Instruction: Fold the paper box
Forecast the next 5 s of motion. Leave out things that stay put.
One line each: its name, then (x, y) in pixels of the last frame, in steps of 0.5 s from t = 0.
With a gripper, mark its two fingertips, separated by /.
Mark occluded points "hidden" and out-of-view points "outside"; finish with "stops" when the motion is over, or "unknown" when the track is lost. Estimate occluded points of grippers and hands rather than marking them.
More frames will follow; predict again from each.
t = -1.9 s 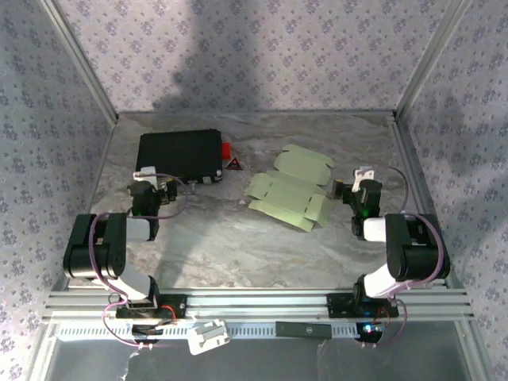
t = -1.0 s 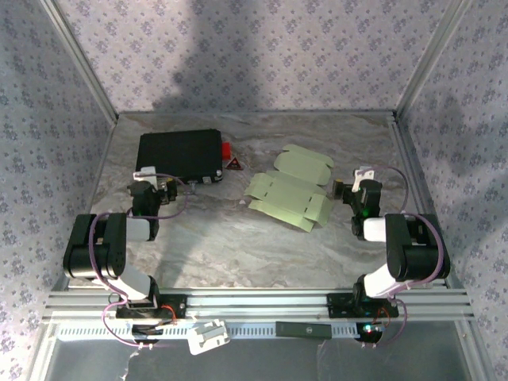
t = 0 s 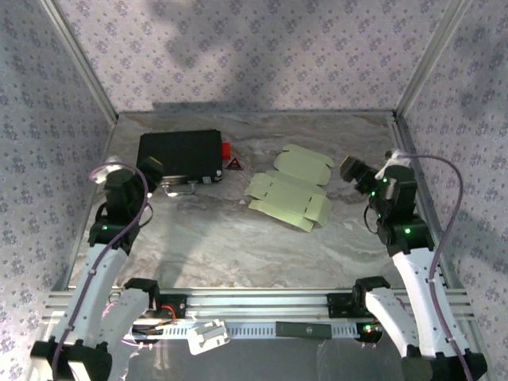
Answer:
light green paper box: (291, 188) (291, 188) (291, 187) (297, 184) (307, 184) (312, 186) (316, 188) (320, 187) (324, 183) (314, 185) (299, 189)
robot's left gripper: (139, 180)/(153, 164) (237, 232)/(250, 223) (267, 218)/(275, 208) (275, 209)/(275, 209) (287, 202)/(287, 202) (292, 202)/(292, 202) (295, 206)/(295, 206) (297, 208)/(297, 208) (268, 202)/(277, 191) (217, 200)/(229, 190) (197, 211)/(207, 201)
robot's right gripper: (350, 160)/(376, 172) (306, 221)/(323, 232) (305, 219)/(318, 230) (306, 220)/(319, 231) (307, 216)/(312, 231) (309, 214)/(309, 228) (310, 212)/(310, 222) (312, 208)/(312, 212) (323, 189)/(323, 189) (322, 177)/(322, 177) (310, 190)/(310, 190)

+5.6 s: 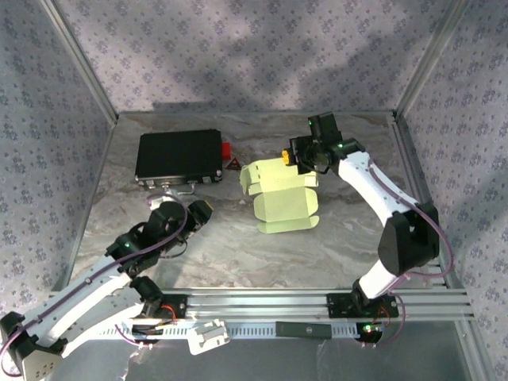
light green paper box: (282, 194) (289, 210) (291, 209) (291, 210) (291, 213) (291, 215) (289, 216) (278, 220) (273, 216) stops
robot's left gripper: (198, 217)/(208, 207) (214, 203)/(228, 200) (232, 201)/(249, 205) (245, 199)/(245, 199) (246, 199)/(246, 199) (239, 189)/(250, 189) (248, 197)/(257, 198) (242, 200)/(242, 201) (236, 203)/(236, 203) stops
robot's right gripper: (284, 157)/(284, 158) (288, 174)/(288, 175) (290, 173)/(290, 173) (291, 176)/(291, 177) (293, 169)/(300, 191) (299, 180)/(304, 197) (304, 182)/(309, 198) (298, 185)/(303, 203) (276, 181)/(279, 199) (263, 163)/(265, 182) (263, 159)/(266, 178)

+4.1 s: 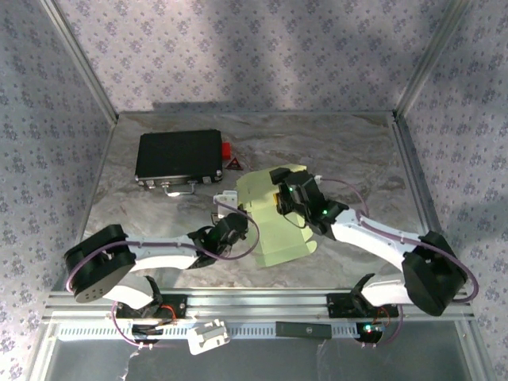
robot's left gripper: (237, 203)/(237, 203) (236, 202)/(237, 202) (235, 203)/(236, 203) (234, 203)/(234, 203) (223, 201)/(235, 201) (237, 183)/(248, 175) (244, 194)/(254, 183) (247, 197)/(257, 187) (252, 193)/(256, 188) (209, 193)/(214, 187) (225, 205)/(227, 201)
robot's right gripper: (272, 175)/(275, 194) (265, 166)/(268, 185) (263, 160)/(266, 177) (264, 169)/(266, 176) (269, 179)/(269, 180) (266, 178)/(266, 179) (268, 180)/(268, 180) (268, 180)/(268, 180) (270, 182)/(270, 182) (282, 180)/(282, 180) (292, 179)/(292, 179)

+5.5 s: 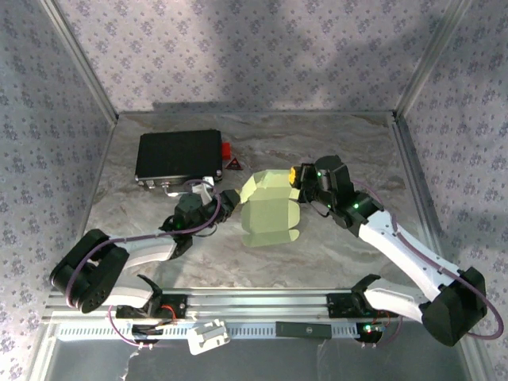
light green paper box: (271, 207) (272, 205) (273, 202) (274, 199) (275, 215) (283, 217) (283, 216) (283, 214) (283, 212) stops
robot's left gripper: (241, 198)/(243, 194) (246, 201)/(248, 197) (247, 205)/(251, 200) (235, 205)/(241, 200) (213, 212)/(219, 211) (225, 213)/(233, 216) (232, 219)/(242, 225) (243, 215)/(252, 222) (245, 216)/(254, 222) (246, 215)/(255, 221) (248, 214)/(257, 219)
robot's right gripper: (292, 172)/(292, 172) (296, 165)/(295, 165) (294, 165)/(294, 165) (296, 167)/(296, 167) (280, 180)/(280, 180) (274, 185)/(274, 185) (272, 184)/(272, 185) (271, 184)/(271, 184) (267, 188)/(267, 188) stops

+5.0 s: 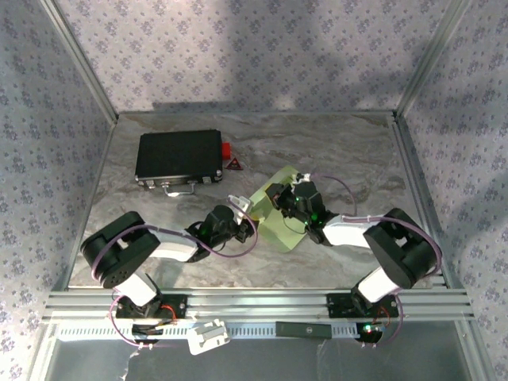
light green paper box: (282, 209) (281, 207) (281, 208) (281, 208) (280, 209) (280, 210) (275, 212) (267, 218) (263, 224) stops
robot's left gripper: (248, 214)/(257, 219) (248, 211)/(257, 215) (247, 209)/(255, 212) (247, 207)/(255, 209) (249, 205)/(252, 205) (249, 203)/(249, 203) (243, 203)/(243, 203) (238, 204)/(238, 204) stops
robot's right gripper: (265, 189)/(265, 189) (265, 188)/(265, 188) (263, 187)/(263, 187) (264, 188)/(264, 188) (266, 187)/(266, 187) (268, 189)/(269, 190) (280, 187)/(285, 198) (292, 173)/(300, 185) (283, 175)/(293, 187) (278, 182)/(287, 193) (275, 183)/(279, 189)

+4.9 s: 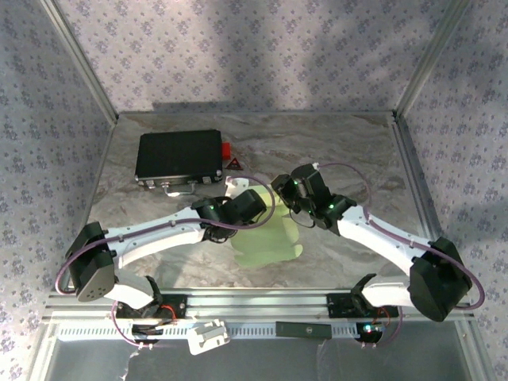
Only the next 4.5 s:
light green paper box: (264, 225) (264, 225) (267, 223) (270, 222) (270, 221) (265, 223) (262, 219) (253, 195) (251, 179) (250, 178)
robot's left gripper: (235, 206)/(236, 206) (235, 206)/(236, 206) (237, 204)/(237, 204) (238, 203)/(238, 203) (239, 203)/(239, 203) (239, 204)/(239, 204) (237, 203)/(237, 203) (224, 178)/(224, 178) (230, 161)/(230, 161) (230, 159)/(231, 159)
robot's right gripper: (274, 183)/(279, 189) (281, 181)/(291, 194) (290, 211)/(298, 217) (291, 207)/(299, 213) (287, 201)/(293, 205) (276, 203)/(282, 205) (275, 199)/(283, 201) (322, 167)/(327, 170) (299, 165)/(304, 167) (285, 160)/(291, 159)

